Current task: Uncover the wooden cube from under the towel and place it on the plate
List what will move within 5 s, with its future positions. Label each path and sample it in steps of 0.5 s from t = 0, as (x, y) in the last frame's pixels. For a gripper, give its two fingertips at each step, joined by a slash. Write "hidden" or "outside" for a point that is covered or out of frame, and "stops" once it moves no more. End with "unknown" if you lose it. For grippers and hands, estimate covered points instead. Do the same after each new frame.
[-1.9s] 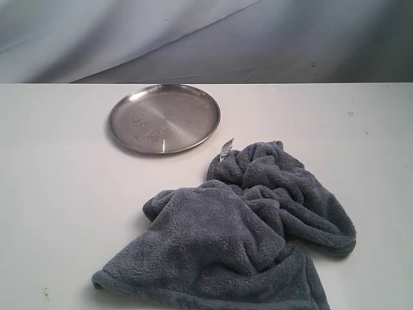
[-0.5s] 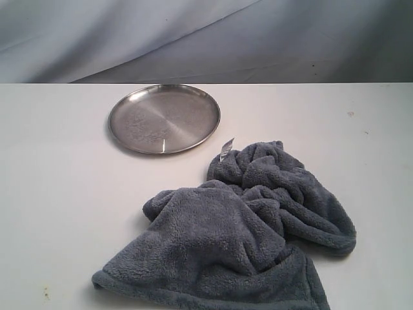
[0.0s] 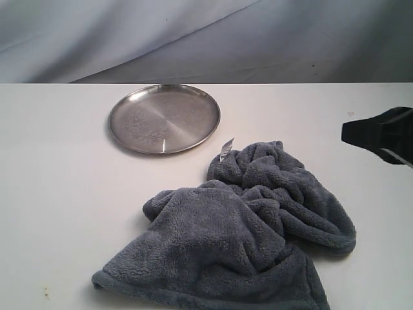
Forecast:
robot's right gripper: (350, 130)/(350, 130) (261, 145)/(261, 145) (236, 158)/(236, 158) (252, 134)/(252, 134) (219, 100)/(219, 100) (163, 122)/(163, 122) (122, 185)/(122, 185) (151, 213)/(151, 213) (289, 251)/(289, 251) (344, 182)/(344, 182) (314, 114)/(314, 114)

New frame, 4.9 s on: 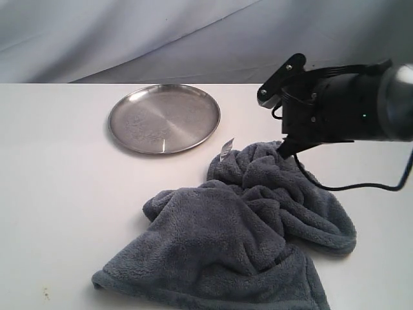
robot's right gripper: (329, 121)/(329, 121) (244, 97)/(244, 97) (192, 105)/(192, 105) (154, 163)/(154, 163) (132, 188)/(132, 188) (171, 226)/(171, 226) (241, 259)/(241, 259) (248, 245)/(248, 245) (262, 223)/(262, 223) (206, 204)/(206, 204) (198, 203)/(247, 187)

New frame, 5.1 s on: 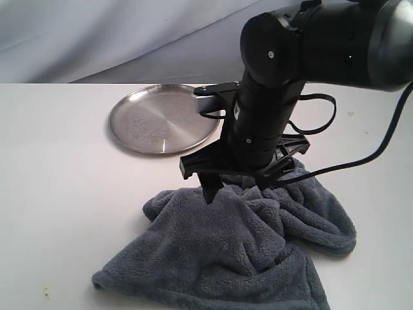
grey towel: (235, 231) (235, 232) (234, 232) (234, 233) (241, 229) (246, 214) (261, 191) (276, 168) (287, 153) (282, 171) (280, 179)
robot's right gripper: (205, 198)/(253, 186) (197, 225)/(237, 219) (198, 223)/(231, 219) (212, 215)/(224, 213) (223, 197)/(225, 197) (231, 157)/(233, 156) (286, 106)/(289, 105) (323, 70)/(325, 69) (292, 69)/(294, 68) (293, 111)/(294, 111) (285, 140)/(287, 139)

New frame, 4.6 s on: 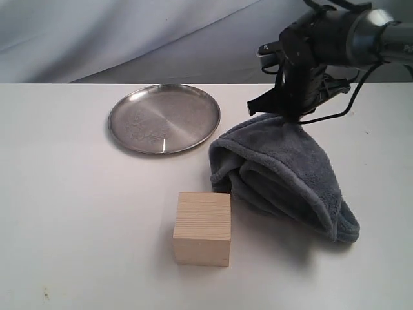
grey towel: (281, 174) (280, 180) stops
wooden cube: (203, 229) (203, 229) (203, 229) (203, 229) (203, 229) (203, 229) (203, 229) (203, 229) (203, 229) (206, 231) (213, 234)
robot's right gripper: (290, 120)/(291, 119) (285, 140)/(286, 139) (281, 149)/(334, 140) (291, 101)/(352, 92) (267, 91)/(338, 86) (168, 134)/(247, 135) (151, 145)/(232, 158) (151, 177)/(227, 176) (165, 193)/(234, 185) (183, 234)/(247, 219) (183, 248)/(245, 232)

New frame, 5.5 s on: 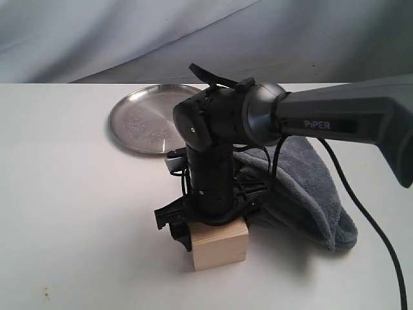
wooden cube: (216, 234) (218, 211) (212, 181) (180, 134) (187, 114) (171, 105) (170, 98) (170, 103) (169, 101) (167, 104) (164, 113)
robot's right gripper: (189, 248)/(238, 233) (185, 224)/(238, 209) (175, 191)/(231, 179) (145, 143)/(198, 134) (159, 115)/(202, 117) (146, 98)/(183, 110) (149, 92)/(185, 105) (151, 99)/(185, 111) (150, 93)/(184, 105) (148, 89)/(184, 102) (145, 91)/(181, 104)

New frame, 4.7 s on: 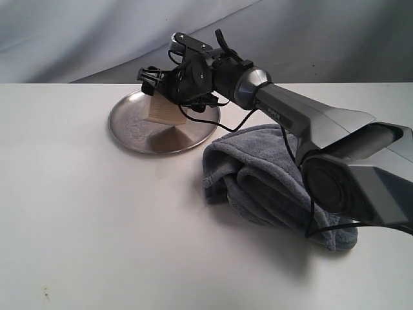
wooden cube: (166, 105) (163, 116) (161, 123) stops
robot's right gripper: (148, 89)/(183, 102) (143, 90)/(180, 104) (133, 73)/(178, 93) (132, 83)/(174, 100) (150, 103)/(152, 102) (169, 117)/(169, 117) (219, 142)/(219, 142) (268, 176)/(268, 176) (350, 174)/(350, 174) (410, 194)/(410, 194) outside

